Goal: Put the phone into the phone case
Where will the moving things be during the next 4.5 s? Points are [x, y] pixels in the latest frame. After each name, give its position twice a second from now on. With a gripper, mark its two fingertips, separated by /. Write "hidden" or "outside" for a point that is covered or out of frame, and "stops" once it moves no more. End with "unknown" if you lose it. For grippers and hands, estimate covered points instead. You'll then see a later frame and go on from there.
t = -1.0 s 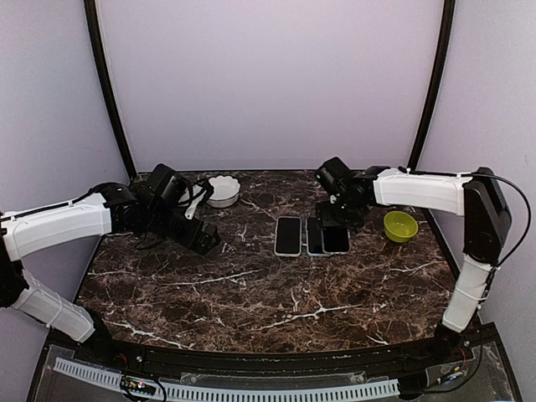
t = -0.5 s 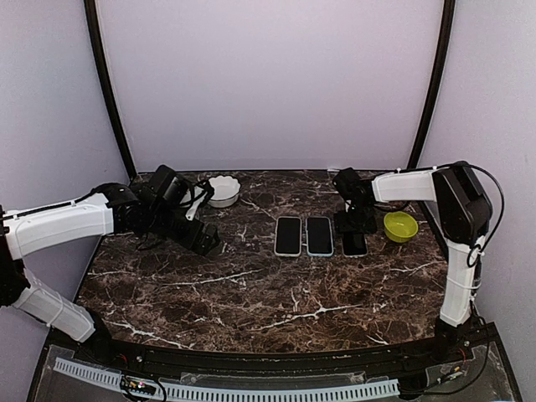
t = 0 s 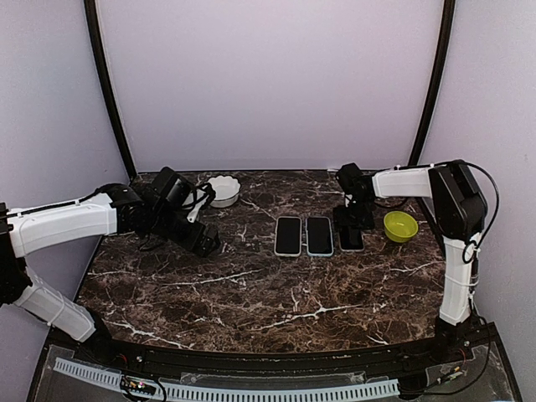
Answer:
robot's left gripper: [190, 229]/[219, 245] [190, 229]/[218, 245] [172, 206]/[204, 219] [131, 190]/[165, 190] [114, 188]/[149, 190] [116, 191]/[151, 193] [105, 206]/[136, 202] [116, 209]/[146, 210] [125, 217]/[154, 221] [125, 213]/[154, 217]
robot's right gripper: [338, 228]/[361, 228] [334, 229]/[362, 228] [348, 166]/[378, 166] [396, 182]/[425, 187] [403, 191]/[434, 194] [402, 197]/[432, 198] [401, 202]/[431, 202] [406, 212]/[436, 213] [404, 214]/[433, 214] [408, 208]/[436, 212]

